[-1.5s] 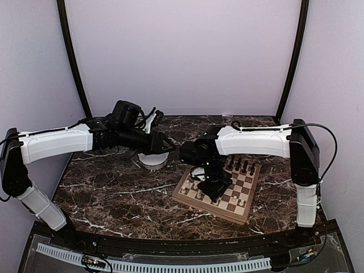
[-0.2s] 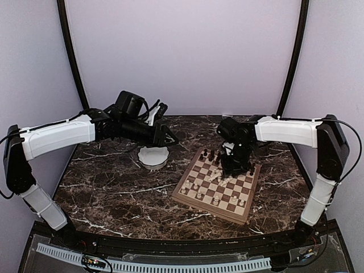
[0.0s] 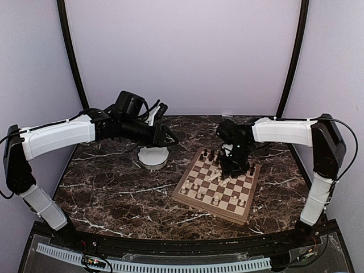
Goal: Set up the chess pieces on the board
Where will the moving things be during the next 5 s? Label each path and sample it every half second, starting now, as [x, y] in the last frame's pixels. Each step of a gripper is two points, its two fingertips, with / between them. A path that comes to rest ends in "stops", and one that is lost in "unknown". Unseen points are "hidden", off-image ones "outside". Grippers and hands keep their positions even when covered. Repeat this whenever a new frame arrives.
white bishop: [226, 181] hidden hidden hidden hidden hidden hidden [198, 163] [197, 163] [194, 164] [188, 169]
robot's left gripper: [169, 142]/[178, 142] [170, 143]/[178, 143] [171, 146]/[179, 145] [172, 146]/[180, 146] [172, 147]/[180, 146] [177, 146]/[184, 145] [193, 155]/[198, 150] [195, 161]/[198, 157] [197, 162]/[197, 162] [192, 160]/[193, 159] [192, 169]/[193, 169]
robot's right gripper: [223, 177]/[232, 177] [222, 180]/[232, 178] [221, 183]/[232, 179] [226, 191]/[239, 186] [227, 190]/[231, 188] [230, 181]/[232, 180] [211, 177]/[213, 175] [205, 172]/[207, 170] [204, 171]/[206, 169] [220, 181]/[222, 179] [233, 175]/[235, 173]

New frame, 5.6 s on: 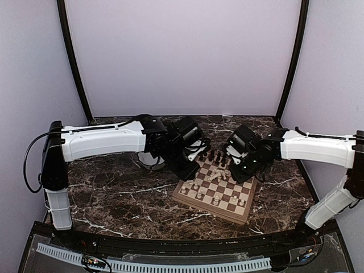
white bishop: [189, 181] [192, 186] [193, 192] stops
white pawn: [220, 179] [220, 179] [220, 179] [220, 179] [220, 179] [220, 179] [220, 179] [220, 179] hidden hidden [226, 191]
robot's left gripper: [192, 176]/[193, 177] [194, 182]/[196, 183] [194, 187]/[196, 188] [193, 188]/[194, 189] [191, 188]/[195, 190] [192, 170]/[200, 174] [200, 155]/[206, 153] [186, 165]/[193, 162] [180, 163]/[187, 160] [178, 167]/[185, 164] [176, 164]/[182, 162]
robot's right gripper: [235, 177]/[237, 176] [237, 181]/[240, 179] [237, 180]/[240, 179] [237, 180]/[240, 179] [237, 181]/[239, 180] [233, 177]/[235, 176] [214, 166]/[216, 164] [221, 181]/[223, 179] [224, 191]/[227, 188] [221, 177]/[226, 171] [213, 176]/[218, 170]

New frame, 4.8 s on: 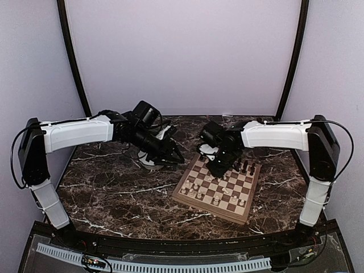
white king: [214, 177] [214, 180] [214, 182] [214, 182] hidden hidden [205, 169] [201, 167] [199, 167] hidden [201, 140]
robot's left gripper: [177, 164]/[184, 162] [175, 165]/[182, 162] [175, 165]/[182, 163] [174, 168]/[181, 166] [174, 168]/[180, 166] [174, 168]/[180, 166] [185, 163]/[192, 159] [194, 165]/[198, 161] [196, 165]/[198, 163] [198, 159]/[199, 157] [196, 138]/[197, 135]
robot's right gripper: [214, 175]/[219, 169] [212, 177]/[218, 171] [212, 181]/[218, 175] [211, 182]/[218, 177] [208, 182]/[217, 178] [212, 184]/[215, 182] [210, 175]/[213, 173] [201, 173]/[203, 171] [200, 172]/[202, 170] [196, 166]/[203, 160] [216, 134]/[223, 136]

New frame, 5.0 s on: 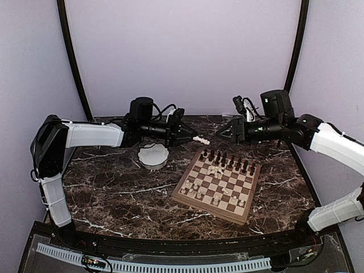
white king: [201, 140] [201, 134] [201, 132] [201, 132] [204, 152] [205, 176] [205, 189] [206, 194] stops
robot's left gripper: [196, 138]/[197, 135] [197, 132]/[197, 129] [196, 131]/[196, 127] [196, 133]/[196, 128] [176, 138]/[180, 133] [166, 150]/[171, 146] [163, 150]/[169, 145] [163, 150]/[168, 146] [162, 151]/[168, 147] stops
robot's right gripper: [216, 134]/[223, 136] [203, 133]/[209, 137] [203, 129]/[207, 133] [204, 131]/[206, 132] [211, 144]/[214, 144] [206, 178]/[209, 176] [207, 186]/[209, 184] [207, 192]/[209, 189] stops

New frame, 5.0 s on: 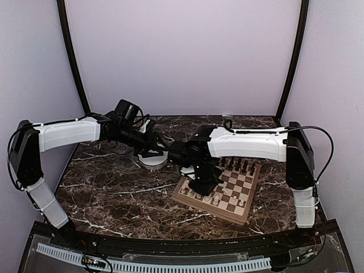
robot's left gripper: [163, 153]/[168, 149] [164, 155]/[170, 151] [165, 157]/[170, 153] [165, 157]/[171, 153] [166, 157]/[171, 153] [166, 157]/[171, 152] [165, 148]/[171, 144] [164, 145]/[170, 141] [164, 143]/[170, 139] stops
robot's right gripper: [207, 194]/[209, 191] [204, 193]/[207, 189] [205, 194]/[208, 190] [207, 194]/[209, 192] [206, 195]/[210, 190] [203, 192]/[209, 186] [222, 182]/[227, 178] [219, 187]/[224, 183] [224, 191]/[230, 186] [223, 192]/[228, 188] [226, 193]/[228, 192]

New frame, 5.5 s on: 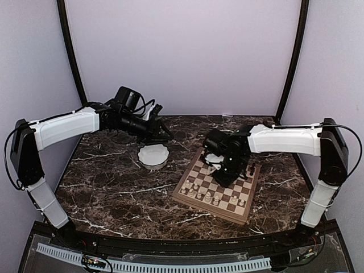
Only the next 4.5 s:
white pawn: hidden hidden [192, 159] [192, 159] hidden hidden hidden [197, 134] stops
robot's left gripper: [168, 142]/[173, 138] [186, 157]/[191, 152] [190, 158]/[194, 154] [192, 158]/[195, 154] [195, 154]/[196, 152] [195, 130]/[195, 128] stops
robot's right gripper: [222, 185]/[223, 183] [199, 165]/[201, 163] [194, 165]/[196, 163] [195, 162]/[196, 161] [195, 159]/[198, 156] [218, 125]/[223, 126] [202, 130]/[207, 134] [199, 129]/[202, 133] [198, 131]/[200, 134] [198, 133]/[199, 134]

